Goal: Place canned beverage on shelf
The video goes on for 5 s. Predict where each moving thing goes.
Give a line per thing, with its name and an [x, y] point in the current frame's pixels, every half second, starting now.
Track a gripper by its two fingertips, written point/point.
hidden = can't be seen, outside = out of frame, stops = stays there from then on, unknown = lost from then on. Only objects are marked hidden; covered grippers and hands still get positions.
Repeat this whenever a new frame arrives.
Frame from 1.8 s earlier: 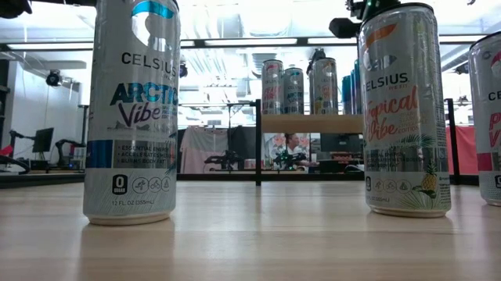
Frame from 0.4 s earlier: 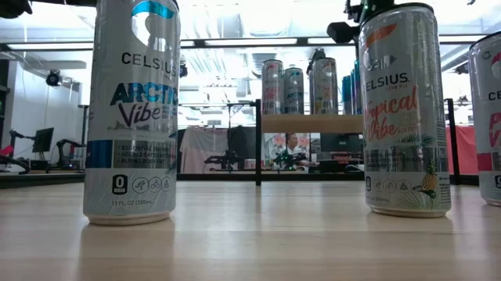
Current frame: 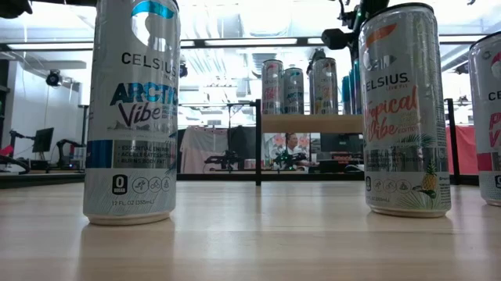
robot's right gripper: [354, 71]/[354, 71] [350, 62]/[351, 62] [351, 66]/[351, 66] [347, 69]/[347, 69] [352, 63]/[352, 63] [348, 71]/[349, 71] [350, 62]/[350, 62] [338, 48]/[339, 48] [374, 54]/[374, 54] [362, 62]/[363, 62] [358, 43]/[358, 43]

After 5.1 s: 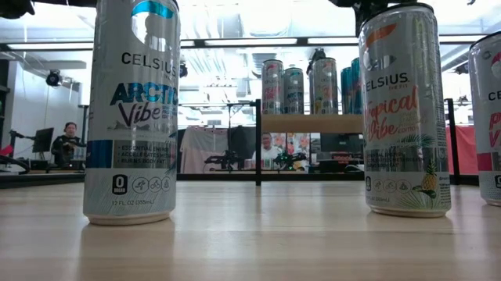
robot's left gripper: outside/[166, 1] outside outside outside outside outside outside [163, 5]/[172, 3] [182, 8]/outside outside outside
robot's right gripper: [358, 39]/[358, 39] [354, 60]/[354, 60] [348, 82]/[349, 82] [345, 75]/[345, 75] [349, 80]/[349, 80] [342, 79]/[343, 79] [343, 67]/[344, 67] [334, 55]/[334, 55] [330, 0]/[330, 1] outside outside

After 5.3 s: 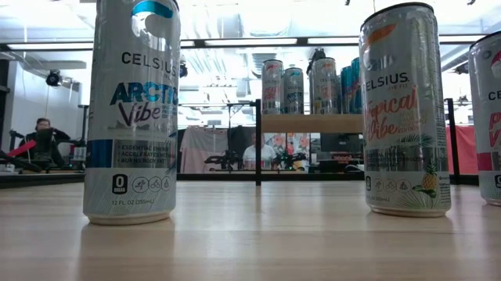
red drink can: hidden hidden hidden hidden hidden [2, 168] [19, 169] [42, 169] [75, 169] [99, 169] [123, 169]
robot's left gripper: outside outside outside outside outside outside outside [60, 105]/[14, 113] [72, 138]/[31, 149] [110, 143]/[81, 155] [136, 142]/[116, 151]

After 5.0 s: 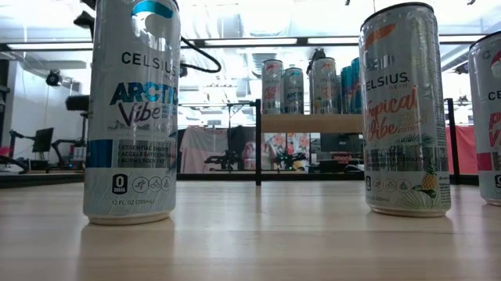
red drink can: [123, 169] [135, 169] [145, 169] [152, 169] [159, 169] [159, 166] [155, 162] [165, 108] [155, 16] [152, 5] [160, 0]
robot's left gripper: [136, 142]/[116, 151] [143, 160]/[126, 169] [153, 169]/[139, 178] [158, 170]/[144, 180] [161, 179]/[151, 191] [159, 174]/[152, 186] [158, 163]/[156, 170] [171, 113]/[176, 112] outside outside outside

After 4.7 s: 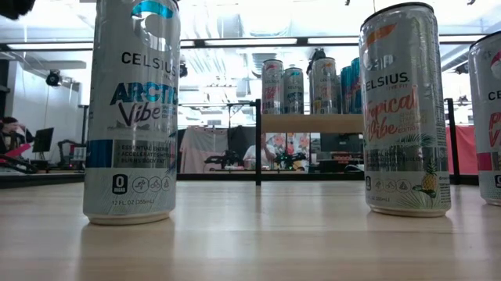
red drink can: [151, 1] [166, 0] [177, 1] [183, 2] [198, 1] [251, 1] [306, 2] hidden hidden hidden hidden

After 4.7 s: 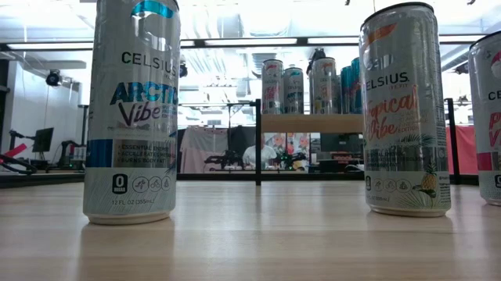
red drink can: hidden hidden [234, 5] [235, 1] [236, 0] [236, 0] [287, 1] [351, 1] [404, 10] [438, 37] [451, 53]
robot's left gripper: outside [245, 11]/[262, 5] [235, 7]/outside [235, 4]/outside outside outside outside outside outside outside outside
robot's right gripper: outside outside outside outside outside outside outside outside outside [410, 27]/[421, 34] [420, 47]/[433, 53]

